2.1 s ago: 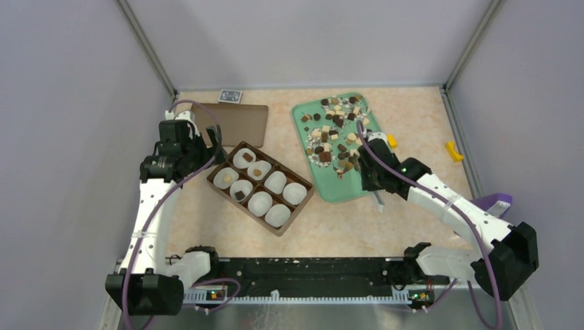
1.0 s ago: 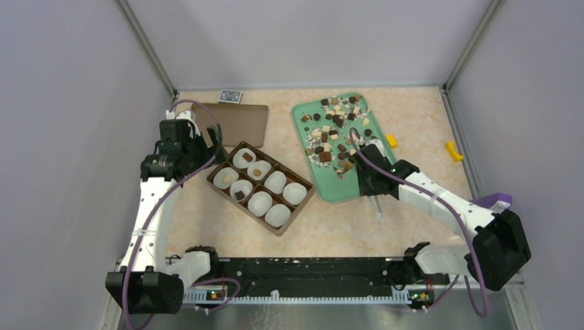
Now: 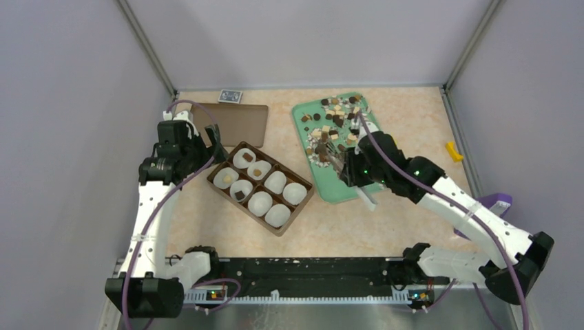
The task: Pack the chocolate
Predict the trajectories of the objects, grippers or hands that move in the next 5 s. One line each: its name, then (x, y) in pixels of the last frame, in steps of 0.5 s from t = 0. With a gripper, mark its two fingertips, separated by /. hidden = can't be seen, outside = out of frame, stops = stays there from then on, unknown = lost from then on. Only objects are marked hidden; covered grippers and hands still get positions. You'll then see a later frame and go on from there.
metal tongs: (348, 175) (305, 206) (295, 211) (295, 213) (295, 214) (295, 214) (320, 177) (367, 187) (363, 185) (362, 183) (351, 187)
dark chocolate piece: (326, 148) (274, 188) (262, 196) (262, 199) (265, 204) stops
caramel square chocolate: hidden (348, 164) (348, 164) (348, 164) (348, 164) (348, 164) hidden (348, 164) (348, 164) (348, 162) (328, 164)
robot's right gripper: (342, 176)/(349, 174) (298, 213)/(304, 208) (291, 212)/(296, 207) (292, 215)/(297, 210) (292, 217)/(298, 211) (291, 217)/(298, 210) (312, 180)/(319, 176) (360, 187)/(371, 186) (359, 186)/(369, 184) (359, 185)/(365, 184) (354, 179)/(360, 177)

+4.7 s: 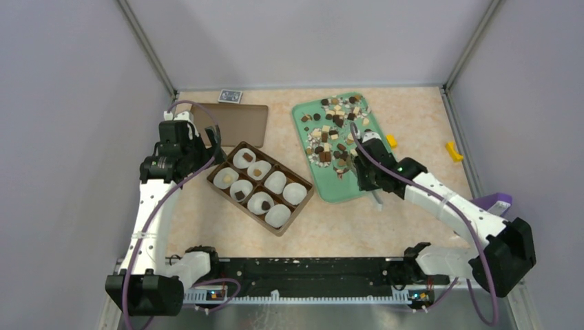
metal tongs: (364, 181) (340, 191) (318, 212) (312, 219) (310, 220) (326, 188) (348, 179) (361, 182) (359, 185) (359, 185) (341, 179)
caramel square chocolate: (349, 159) (309, 169) (282, 198) (277, 209) (277, 217) stops
light brown chocolate piece: (342, 163) hidden (342, 163) (342, 163) (342, 163) hidden hidden (342, 163) (342, 163) (342, 162) (317, 154)
robot's right gripper: (361, 182)/(367, 181) (335, 193)/(340, 190) (314, 215)/(318, 211) (308, 222)/(312, 217) (306, 224)/(311, 217) (313, 193)/(317, 190) (359, 180)/(368, 178) (353, 186)/(364, 184) (352, 186)/(361, 184) (353, 186)/(360, 184) (341, 177)/(348, 174)

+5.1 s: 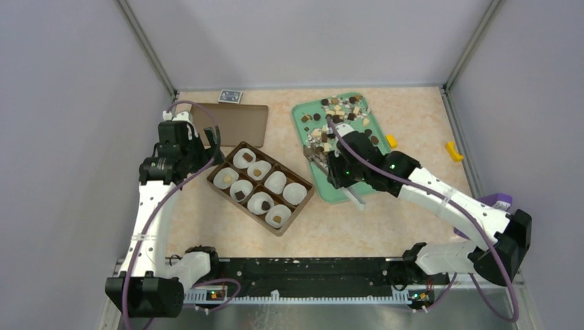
metal tongs: (334, 177) (307, 199) (301, 195) (329, 189) (357, 182) (373, 179) (370, 180) (369, 178) (336, 192) (323, 201) (320, 203)
light brown chocolate piece: (308, 151) (279, 180) stops
white chocolate piece: hidden (362, 158) (362, 158) (362, 158) (362, 158) (362, 158) hidden hidden (305, 171) (292, 185) (290, 193)
robot's right gripper: (330, 178)/(337, 175) (304, 200)/(310, 195) (298, 197)/(304, 192) (300, 193)/(306, 188) (353, 170)/(360, 168) (370, 182)/(379, 181) (366, 181)/(377, 179) (366, 178)/(373, 176) (333, 193)/(339, 189) (322, 202)/(327, 198) (318, 205)/(326, 199)

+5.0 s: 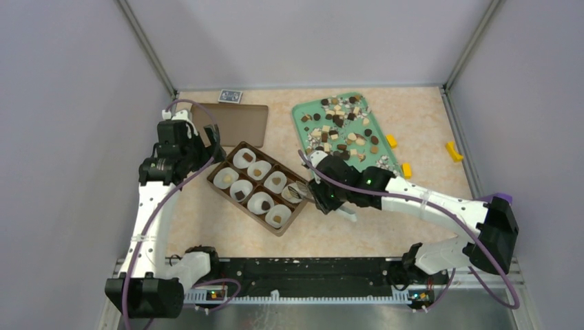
metal tongs: (320, 203) (339, 179) (403, 186) (417, 201) (411, 209) stops
brown box lid: (229, 124) (229, 124) (229, 124) (229, 124) (229, 124) (229, 124) (229, 124) (229, 124) (230, 126) (236, 123) (233, 99)
robot's left gripper: (199, 162)/(224, 153) (201, 163)/(226, 153) (204, 165)/(229, 156) (206, 165)/(231, 156) (204, 166)/(229, 157) (192, 161)/(216, 149) (207, 151)/(221, 135) (213, 158)/(220, 144) (217, 149)/(218, 147) (219, 141)/(219, 141) (209, 118)/(209, 118)
robot's right gripper: (318, 205)/(326, 199) (336, 181)/(340, 179) (410, 183)/(415, 185) (418, 198)/(423, 202) (408, 198)/(425, 215) (398, 160)/(418, 177) (385, 151)/(405, 165) (380, 158)/(399, 170) (380, 156)/(397, 168) (378, 155)/(395, 167) (366, 152)/(383, 161)

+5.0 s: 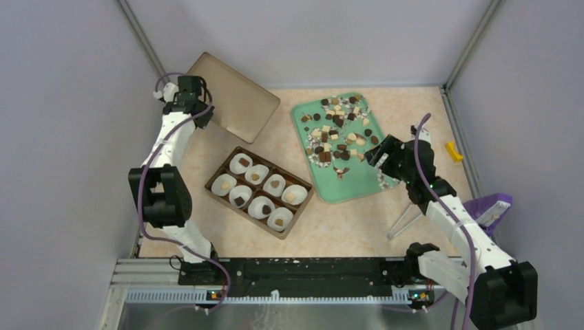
brown box lid: (231, 98) (269, 119) (279, 128) (278, 142) (277, 145) (277, 143) (287, 138) (304, 122) (303, 120) (297, 120) (297, 135)
robot's left gripper: (209, 118)/(209, 118) (242, 122)/(242, 122) (249, 129)/(249, 129) (245, 136)/(245, 136) (243, 139)/(243, 139) (244, 137)/(244, 137) (232, 133)/(249, 130) (201, 110)/(225, 99) (242, 95)/(252, 79) (253, 111)/(260, 93) (257, 120)/(263, 100)
robot's right gripper: (367, 153)/(384, 162) (328, 136)/(343, 135) (312, 142)/(318, 136) (319, 134)/(328, 130) (302, 150)/(311, 144) (291, 159)/(294, 157) (297, 157)/(299, 157) (319, 138)/(322, 136) (324, 145)/(327, 143) (319, 141)/(323, 139) (312, 148)/(314, 146)

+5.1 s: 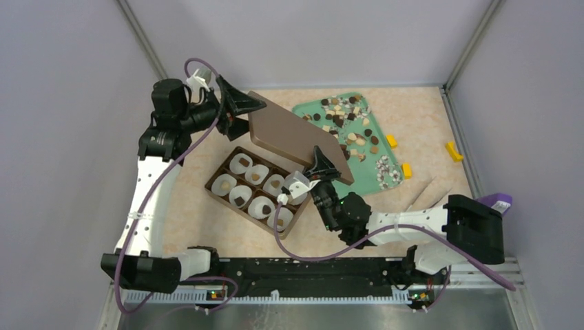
brown box lid: (297, 137) (295, 141) (292, 148) (293, 153) (293, 148) (280, 144) (267, 133) (272, 146) (273, 148) (276, 153) (282, 156)
robot's left gripper: (257, 122)/(264, 102) (256, 131)/(263, 117) (254, 137)/(264, 124) (256, 140)/(266, 127) (259, 138)/(261, 136) (250, 126)/(252, 124) (242, 119)/(244, 117) (244, 137)/(245, 138) (249, 138)/(250, 140) stops
robot's right gripper: (312, 148)/(314, 146) (307, 151)/(310, 149) (306, 157)/(308, 154) (303, 163)/(305, 161) (301, 164)/(309, 157) (309, 172)/(325, 153) (316, 181)/(334, 154) (322, 141)/(335, 123) (331, 145)/(337, 132) (325, 144)/(320, 130) (321, 154)/(316, 150)

